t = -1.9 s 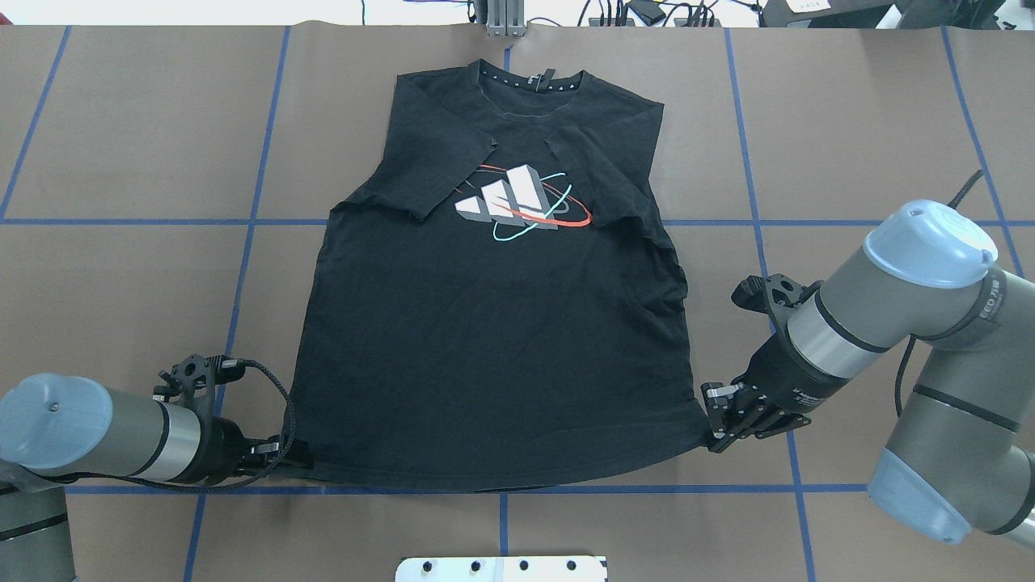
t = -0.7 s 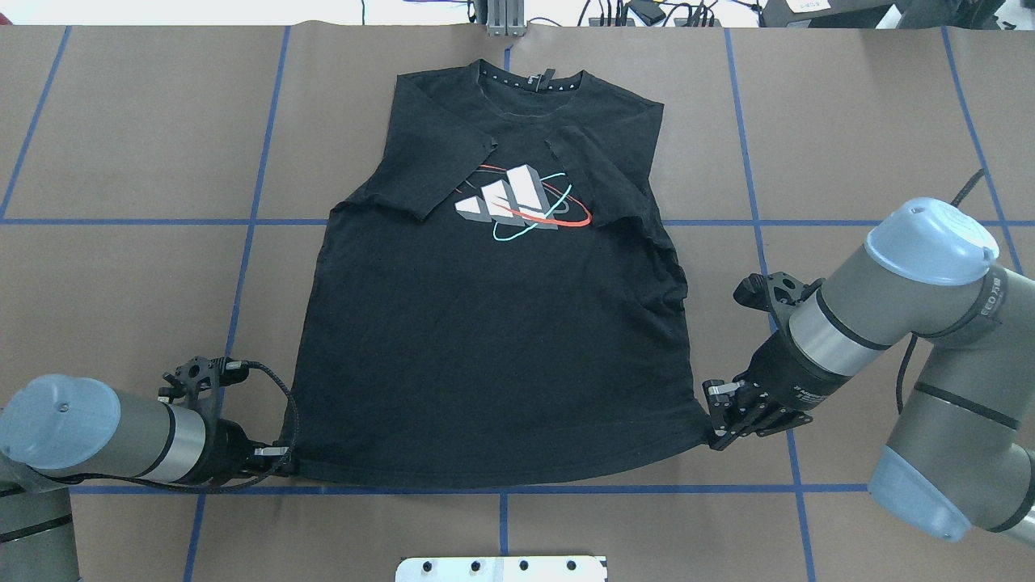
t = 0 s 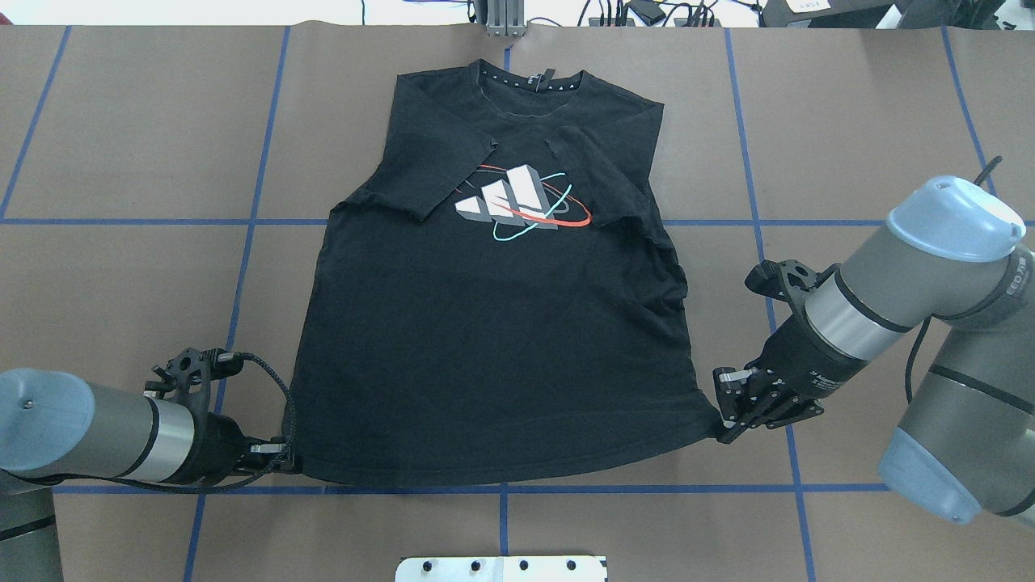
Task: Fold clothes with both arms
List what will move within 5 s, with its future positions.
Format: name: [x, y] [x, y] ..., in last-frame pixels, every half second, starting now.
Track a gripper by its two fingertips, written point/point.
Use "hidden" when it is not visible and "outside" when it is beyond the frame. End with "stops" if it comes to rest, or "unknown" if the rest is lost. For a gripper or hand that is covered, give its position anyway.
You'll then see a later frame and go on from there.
black T-shirt: [501, 296] [500, 316] [498, 359] [497, 387] [496, 362] [495, 289] [496, 283] [498, 271] [495, 262] [493, 257] [491, 253]
robot's left gripper: [296, 465]/[298, 464] [265, 485]/[266, 484] [248, 553]/[250, 553] outside [244, 519]/[246, 518] [235, 363]/[237, 362] [243, 281]/[244, 280] [261, 246]/[263, 245] [279, 214]/[280, 212] [293, 198]/[294, 197] [278, 191]/[280, 190]
robot's right gripper: [718, 438]/[719, 438] [743, 463]/[744, 463] [782, 510]/[783, 510] [797, 530]/[797, 530] [791, 477]/[792, 477] [777, 374]/[778, 374] [775, 273]/[775, 273] [736, 198]/[736, 198] [716, 167]/[717, 167] [700, 152]/[701, 152] [703, 148]/[704, 149]

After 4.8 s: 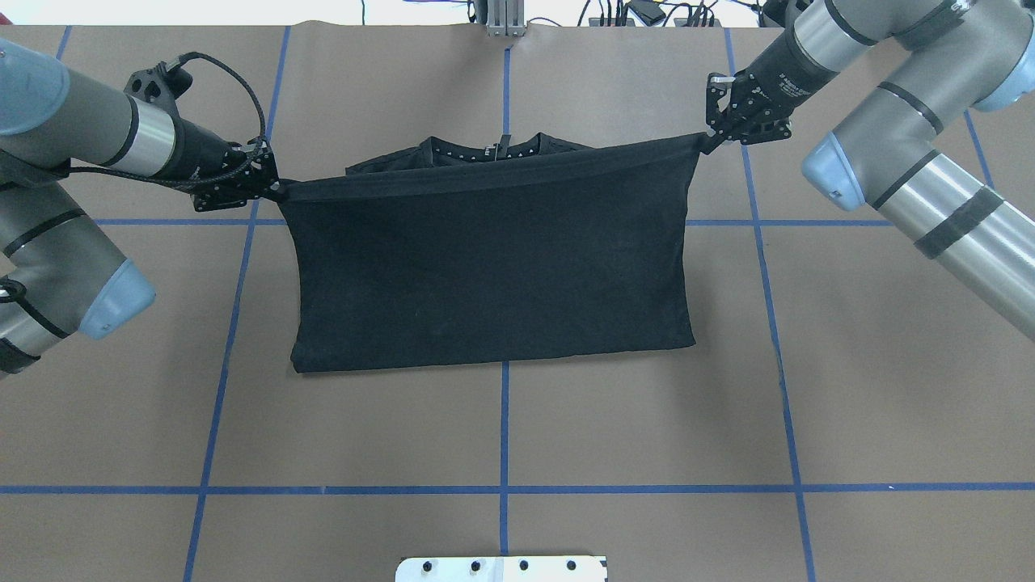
robot's left gripper: [282, 195]/[283, 194] [290, 181]/[292, 180] [298, 168]/[300, 167] [295, 162]/[296, 161] [293, 164]/[295, 163] [296, 163]/[298, 162] [302, 157]/[303, 156] [294, 148]/[313, 134] [272, 145]/[318, 111] [269, 138]/[317, 102] [271, 128]/[321, 91]
robot's right gripper: [702, 150]/[703, 150] [696, 140]/[696, 140] [677, 123]/[678, 123] [675, 120]/[676, 120] [683, 124]/[684, 124] [688, 122]/[688, 122] [674, 112]/[675, 112] [666, 107]/[683, 117] [650, 96]/[700, 123] [646, 159]/[698, 184] [644, 259]/[697, 277]

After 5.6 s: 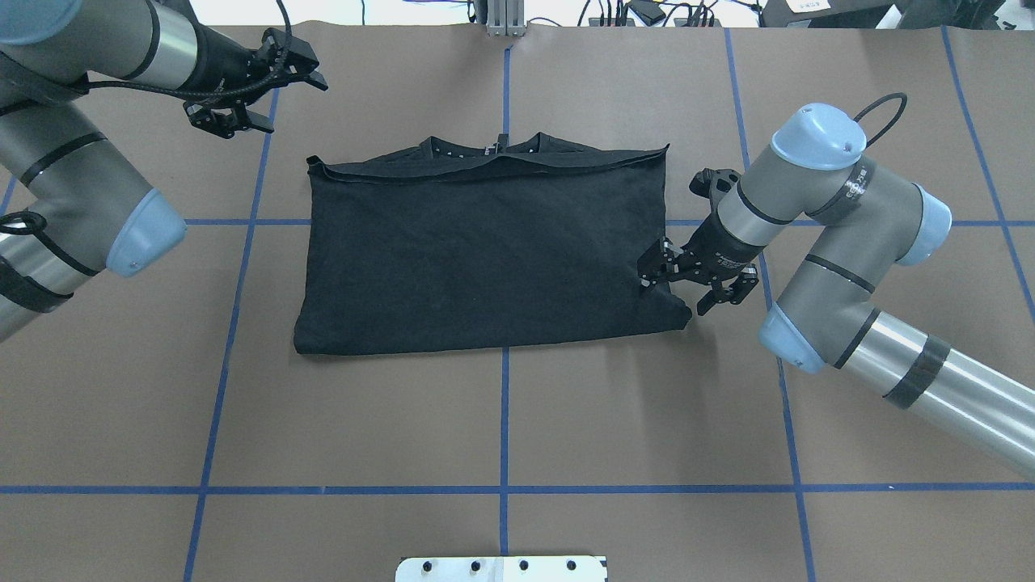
black T-shirt: [492, 247] [492, 247] [492, 248] [497, 259] [511, 298] [529, 367] [536, 400] stops
robot's left gripper: [273, 125]/[323, 87] [273, 124]/[323, 86] [273, 125]/[322, 86] [270, 123]/[319, 85] [267, 122]/[316, 84] [266, 123]/[316, 85] [278, 136]/[328, 99] [309, 191]/[359, 159] [302, 266]/[354, 239] [292, 318]/[344, 293] [298, 353]/[351, 330]
robot's right gripper: [643, 296]/[696, 311] [642, 307]/[695, 321] [649, 313]/[678, 321] [663, 320]/[665, 321] [661, 412]/[663, 413] [627, 557]/[630, 557] [619, 540]/[646, 544] [629, 375]/[690, 397] [634, 310]/[693, 335] [635, 304]/[694, 329] [637, 299]/[696, 324]

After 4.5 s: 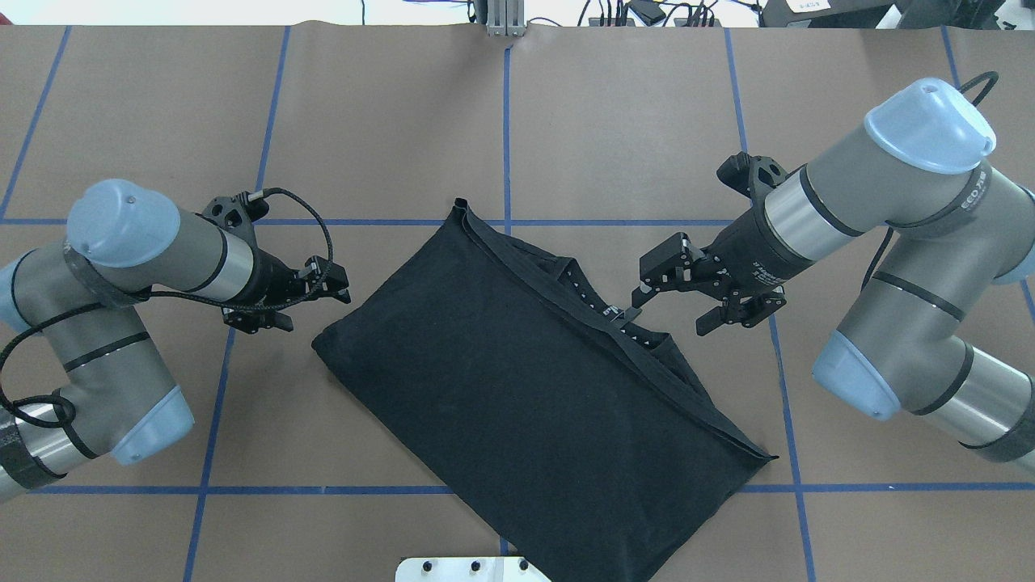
black T-shirt: [540, 401] [540, 401] [540, 401] [539, 400] [537, 399] [535, 396] [522, 356] [510, 316] [505, 304] stops
robot's left gripper: [292, 321]/[345, 297] [298, 355]/[351, 332] [304, 362]/[351, 342] [322, 360]/[343, 350] [330, 349]/[331, 349] [320, 297]/[320, 297] [371, 221]/[372, 221] [384, 156]/[384, 156] [402, 130]/[403, 129] [375, 106]/[412, 95] [337, 110]/[391, 94]
robot's right gripper: [635, 304]/[694, 329] [637, 299]/[696, 324] [641, 293]/[700, 319] [642, 291]/[701, 317] [642, 291]/[701, 318] [644, 288]/[703, 315] [650, 280]/[707, 307] [649, 278]/[707, 306] [649, 276]/[706, 303] [630, 277]/[688, 301] [597, 328]/[657, 338]

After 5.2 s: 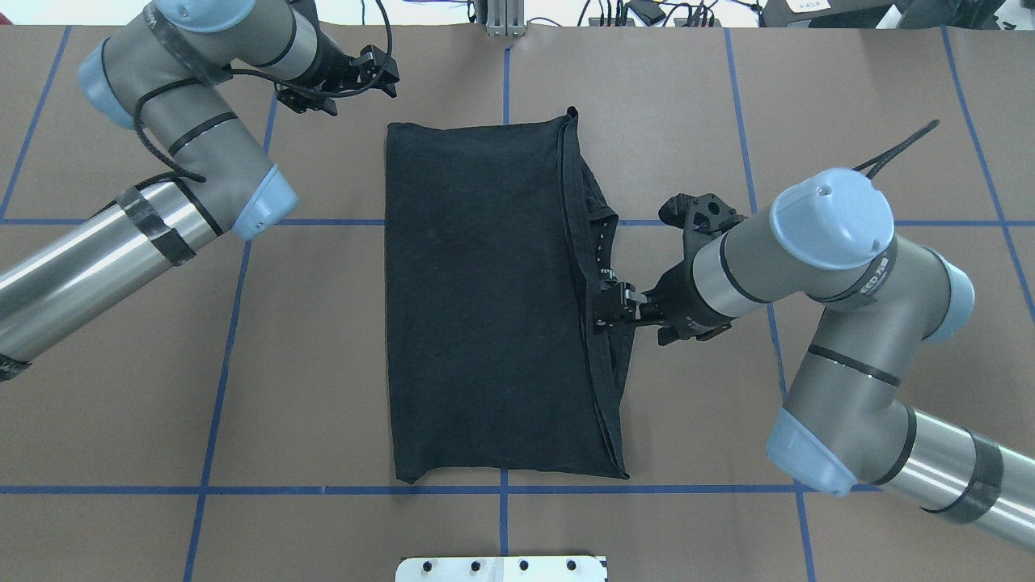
robot's right gripper: [597, 360]/[658, 360] [596, 426]/[656, 409] [599, 446]/[657, 426] [604, 440]/[662, 420] [613, 433]/[671, 413] [645, 421]/[703, 401] [653, 399]/[711, 381] [602, 367]/[660, 350] [589, 373]/[646, 355] [600, 367]/[656, 347] [611, 362]/[666, 342]

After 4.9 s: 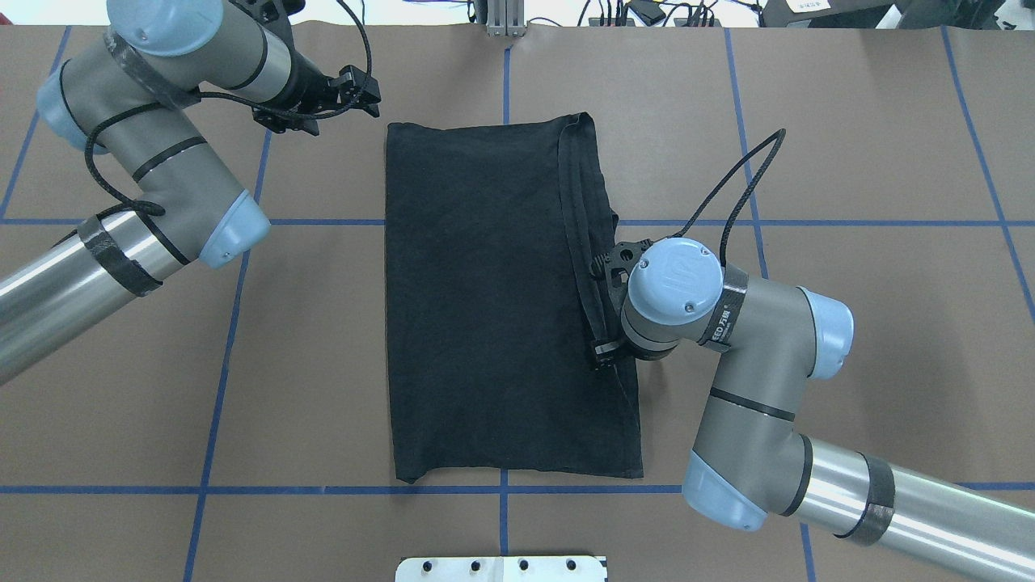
robot's right gripper: [609, 362]/[665, 342] [628, 358]/[683, 337] [642, 338]/[698, 319] [612, 314]/[669, 295] [581, 313]/[637, 294] [585, 318]/[639, 298] [597, 316]/[651, 296] [633, 307]/[686, 286] [664, 286]/[719, 267] [633, 267]/[688, 248] [579, 238]/[633, 221]

